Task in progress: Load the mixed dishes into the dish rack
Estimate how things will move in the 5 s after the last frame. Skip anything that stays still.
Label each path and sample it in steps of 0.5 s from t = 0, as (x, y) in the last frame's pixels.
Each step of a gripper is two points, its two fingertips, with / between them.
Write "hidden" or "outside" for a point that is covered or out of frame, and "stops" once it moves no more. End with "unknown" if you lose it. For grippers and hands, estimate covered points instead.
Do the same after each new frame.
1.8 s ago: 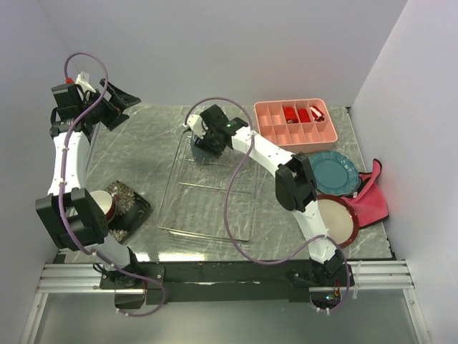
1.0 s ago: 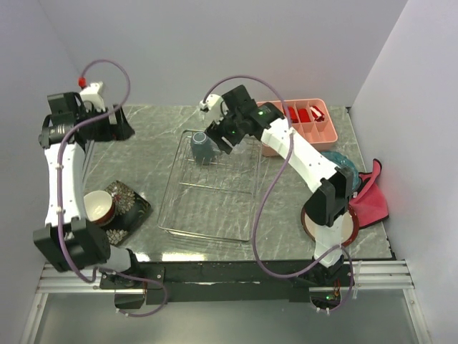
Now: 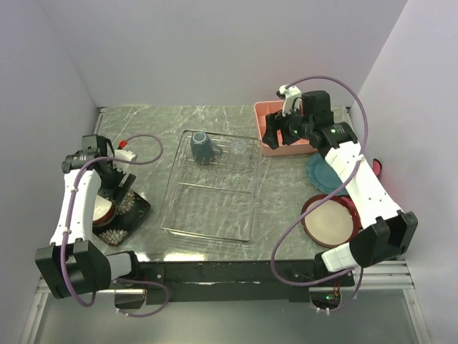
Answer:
red bowl: (99, 207) (99, 207) (99, 207) (99, 207) (111, 187) (122, 166) (198, 160) (227, 184) (236, 183) (235, 198) (233, 201)
robot's left gripper: (98, 192)/(119, 203) (101, 199)/(115, 204) (105, 201)/(114, 204) (109, 208)/(114, 210) (111, 198)/(111, 198) (133, 170)/(133, 170) (194, 167)/(195, 167) (222, 186)/(222, 186) (231, 185)/(231, 185) (233, 197)/(233, 197) (232, 198)/(232, 198)
robot's right gripper: (263, 139)/(280, 131) (262, 137)/(279, 129) (260, 137)/(277, 130) (260, 137)/(277, 130) (260, 136)/(277, 130) (270, 123)/(289, 117) (297, 130)/(318, 125) (304, 139)/(325, 132) (302, 144)/(323, 136) (299, 145)/(320, 137) (296, 146)/(317, 138)

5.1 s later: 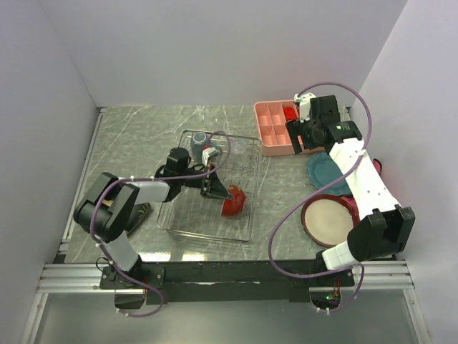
red bowl: (233, 201) (221, 196) (211, 199) (205, 201) (205, 201) (205, 202) (193, 201) (186, 201) stops
robot's left gripper: (231, 197)/(231, 197) (214, 191)/(220, 187) (193, 183)/(206, 180) (131, 162)/(150, 165) (92, 202)/(110, 207) (84, 211)/(104, 216) (79, 218)/(99, 225) (93, 218)/(108, 227) (106, 214)/(119, 220) (112, 213)/(119, 216) (118, 213)/(119, 213)
robot's right gripper: (296, 146)/(316, 138) (292, 147)/(312, 140) (287, 146)/(306, 140) (248, 160)/(259, 149) (228, 189)/(228, 188) (219, 202)/(219, 202) (200, 194)/(200, 194) (226, 177)/(231, 159) (229, 165)/(239, 150) (234, 168)/(244, 152) (235, 169)/(245, 154)

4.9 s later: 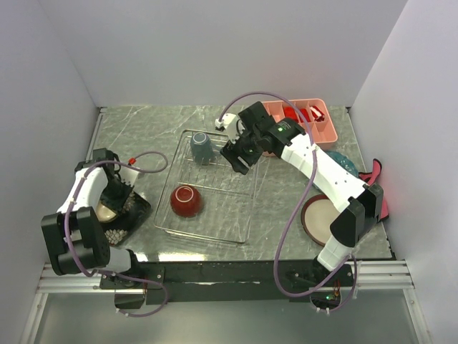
dark patterned bowl: (106, 208) (104, 206) (104, 203) (142, 164) (196, 168) (230, 192) (237, 205) (238, 205) (234, 204) (225, 203) (216, 205)
robot's left gripper: (118, 213)/(120, 213) (115, 211)/(118, 213) (115, 209)/(115, 209) (132, 165)/(132, 165) (208, 180)/(208, 180) (228, 195)/(228, 195) (235, 204)/(235, 204) (237, 201)/(237, 201) (227, 198)/(230, 193) (209, 184)/(220, 179) (173, 144)/(189, 144)
robot's right gripper: (235, 170)/(246, 154) (235, 171)/(246, 155) (235, 170)/(245, 155) (241, 162)/(254, 147) (286, 141)/(309, 128) (290, 148)/(312, 135) (286, 149)/(308, 136) (282, 150)/(304, 138) (277, 150)/(299, 138) (276, 150)/(297, 138) (269, 156)/(290, 146)

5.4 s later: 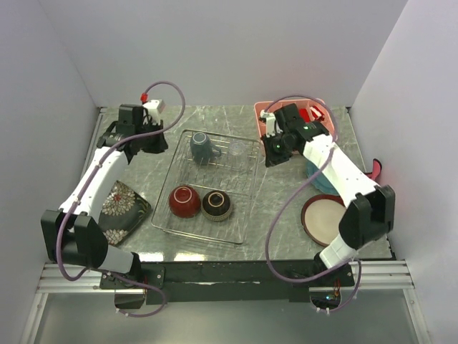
wire dish rack: (208, 186) (208, 186) (208, 181) (208, 170) (208, 159) stops
blue-grey mug: (203, 148) (203, 148) (202, 143) (200, 134) (198, 125) stops
clear drinking glass: (238, 153) (238, 153) (236, 148) (233, 138) (230, 128) (230, 128) (230, 128) (230, 128) hidden hidden (230, 128)
red bowl: (185, 201) (185, 201) (185, 196) (186, 186) (187, 176) stops
dark patterned bowl: (216, 205) (216, 205) (217, 200) (217, 188) (218, 176) stops
black floral square plate: (119, 213) (119, 213) (119, 213) (119, 213) (119, 213) (119, 213) (119, 213) (120, 212) (126, 206) (123, 194) (122, 196)
robot's left gripper: (167, 146)/(167, 146) (162, 166)/(174, 167) (172, 172)/(174, 172) (170, 146)/(179, 146) (142, 129)/(165, 132) (88, 176)/(112, 180) (88, 179)/(107, 185) (98, 196)/(108, 200) (115, 204)/(115, 204) (106, 178)/(107, 178) (107, 179)/(107, 180)
robot's right gripper: (267, 165)/(267, 165) (250, 170)/(261, 168) (255, 167)/(255, 167) (245, 139)/(252, 139) (243, 131)/(259, 128) (240, 145)/(254, 140) (243, 153)/(257, 148) (247, 156)/(262, 151) (237, 148)/(251, 140) (197, 163)/(203, 149) (170, 181)/(170, 163)

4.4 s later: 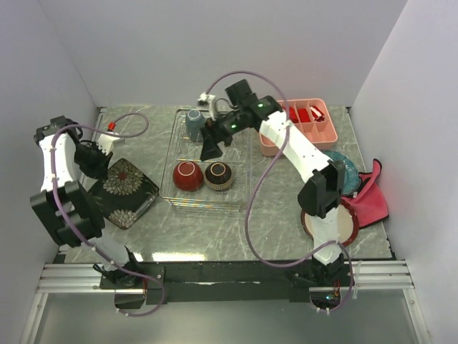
red bowl: (188, 176) (188, 176) (188, 176) (188, 176) (188, 176) (188, 176) (188, 176) (188, 176) (188, 176) (193, 177) (198, 181)
dark patterned bowl: (218, 176) (218, 176) (218, 176) (218, 176) (218, 176) (218, 176) (218, 176) (218, 176) (218, 176) (224, 176) (228, 176)
black floral square plate: (123, 193) (122, 196) (122, 199) (122, 202) (120, 203) (121, 198) (142, 155) (172, 124) (229, 129) (245, 110) (250, 117)
robot's left gripper: (107, 178)/(107, 178) (107, 181)/(107, 181) (109, 183)/(109, 183) (108, 184)/(108, 184) (105, 186)/(106, 187) (80, 160)/(100, 170) (44, 105)/(73, 108) (104, 133)/(119, 130) (158, 153)/(158, 153) (182, 166)/(182, 166) (189, 172)/(190, 172)
robot's right gripper: (201, 159)/(209, 146) (176, 183)/(177, 165) (143, 185)/(142, 168) (137, 193)/(137, 181) (132, 194)/(132, 193) (128, 196)/(128, 195) (157, 146)/(158, 145) (188, 117)/(190, 116) (248, 128)/(250, 128) (257, 108)/(259, 108) (261, 115)/(263, 114)

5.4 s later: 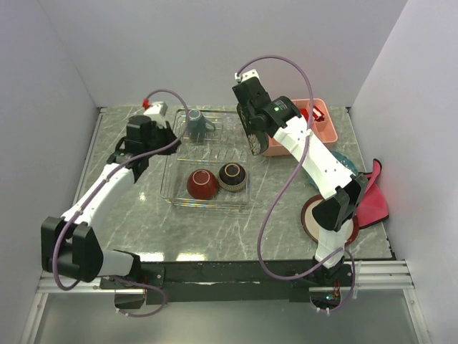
wire dish rack: (208, 158) (208, 158) (216, 157) stops
red bowl: (203, 184) (203, 184) (210, 183) (213, 182) (213, 182) (213, 182) (212, 183) stops
dark patterned bowl: (232, 176) (232, 176) (239, 173) (242, 172) (242, 172) (242, 172) (241, 174) stops
robot's left gripper: (179, 142)/(180, 142) (161, 158)/(161, 158) (172, 168)/(172, 168) (171, 182)/(177, 181) (164, 180)/(170, 179) (162, 181)/(168, 180) (163, 183)/(169, 182) (162, 180)/(171, 178) (152, 149)/(169, 147) (237, 157)/(246, 167) (295, 185)/(304, 196)
robot's right gripper: (261, 120)/(263, 119) (263, 119)/(265, 119) (262, 120)/(264, 120) (262, 121)/(264, 121) (260, 122)/(262, 121) (262, 125)/(264, 124) (255, 128)/(261, 127) (242, 121)/(267, 115) (306, 139)/(332, 138) (342, 165)/(370, 169) (361, 149)/(394, 159)

